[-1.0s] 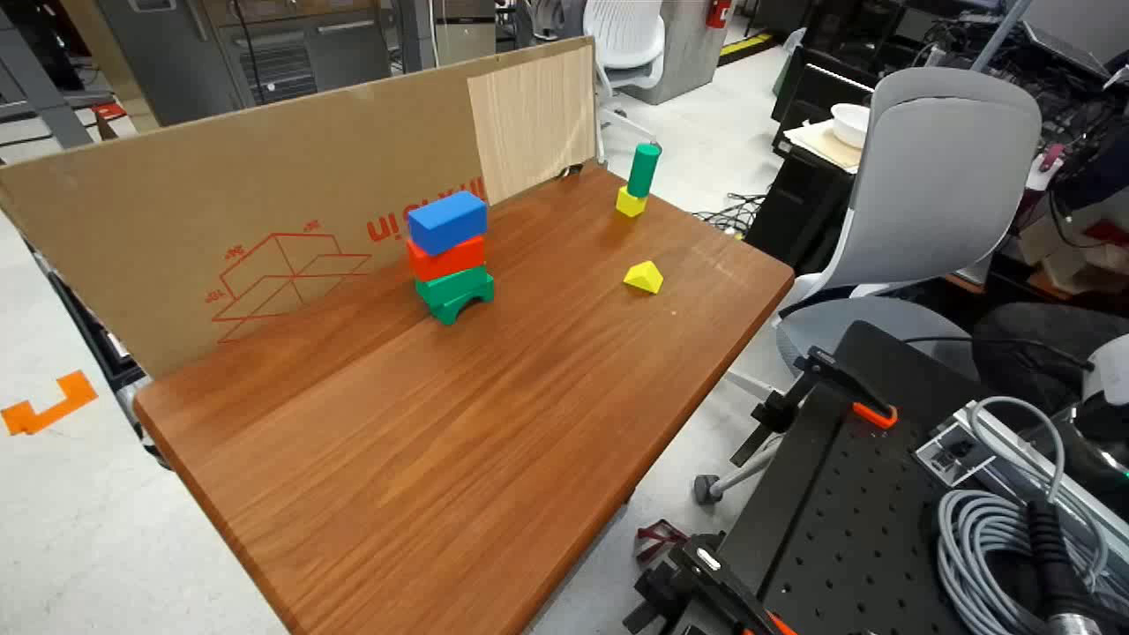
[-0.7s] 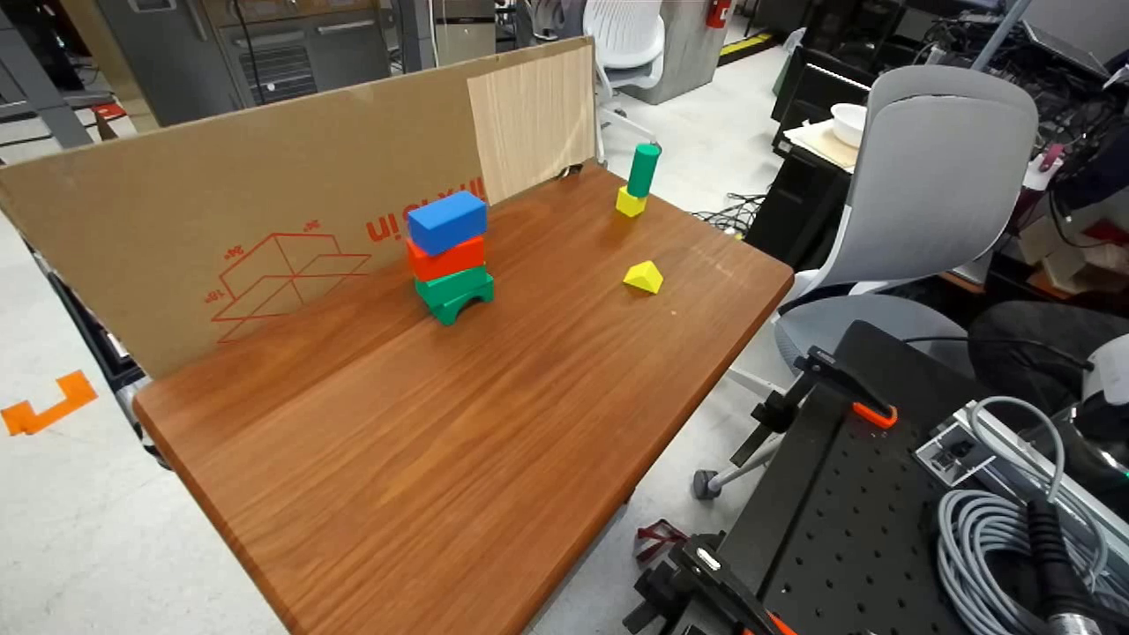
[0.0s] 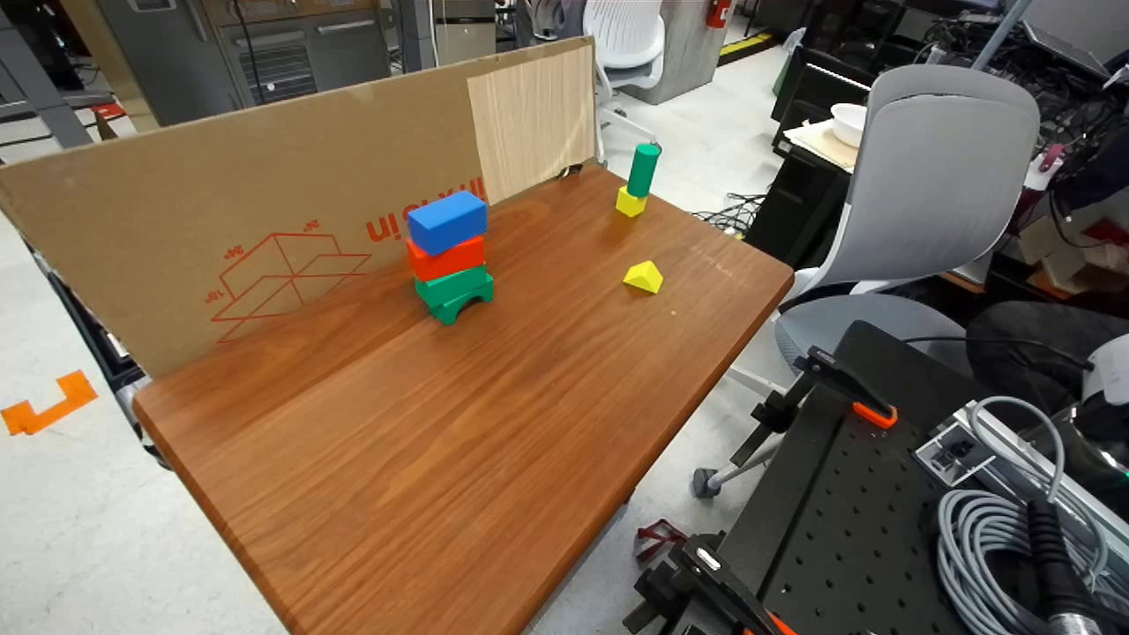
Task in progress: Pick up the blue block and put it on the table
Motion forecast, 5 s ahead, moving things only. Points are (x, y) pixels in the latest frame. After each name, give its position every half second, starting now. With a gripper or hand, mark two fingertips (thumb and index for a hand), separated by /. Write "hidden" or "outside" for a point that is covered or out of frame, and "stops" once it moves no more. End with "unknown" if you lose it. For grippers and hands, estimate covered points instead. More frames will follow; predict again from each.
blue rectangular block: (448, 222) (448, 222) (448, 222) (448, 222) (448, 222) (448, 222) (448, 222) (448, 222) (448, 222) (450, 221) (475, 214)
operator's hand: outside outside outside outside outside (1122, 78)/(1103, 104) (1120, 70)/(1103, 95) (1107, 70)/(1089, 100) (1090, 89)/(1067, 119) (1087, 95)/(1064, 127) outside
gripper: outside outside (853, 23)/(807, 58) (714, 112)/(640, 156) (616, 154)/(522, 197) (528, 180)/(432, 221) (478, 196)/(383, 238) (484, 172)/(391, 211) (496, 187)/(409, 227) (486, 217)/(424, 249) (478, 206)/(419, 235)

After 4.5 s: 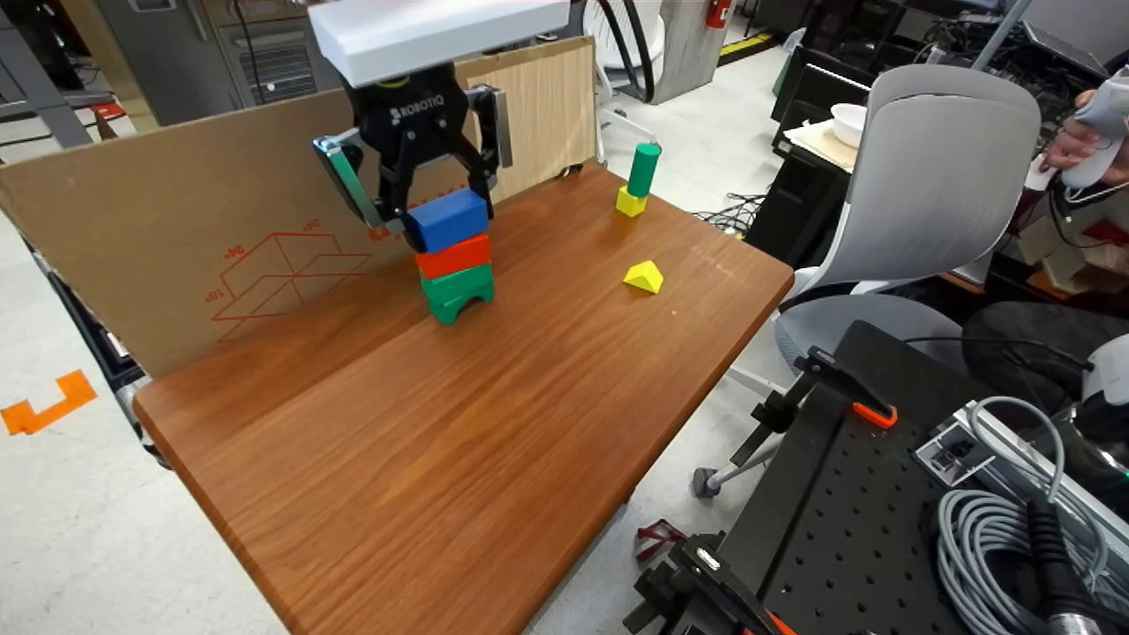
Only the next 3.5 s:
blue rectangular block: (450, 220) (476, 213) (503, 206) (577, 252) (633, 320) (621, 333) (614, 333) (607, 333)
operator's hand: (1087, 95)/(1064, 127) outside outside outside outside (1120, 217)/(1104, 242) outside outside
gripper: (485, 216)/(424, 247) (477, 204)/(419, 234) (497, 180)/(438, 210) (604, 246)/(558, 280) (665, 319)/(628, 359) (633, 319)/(598, 358) (631, 309)/(581, 365) (639, 211)/(588, 264)

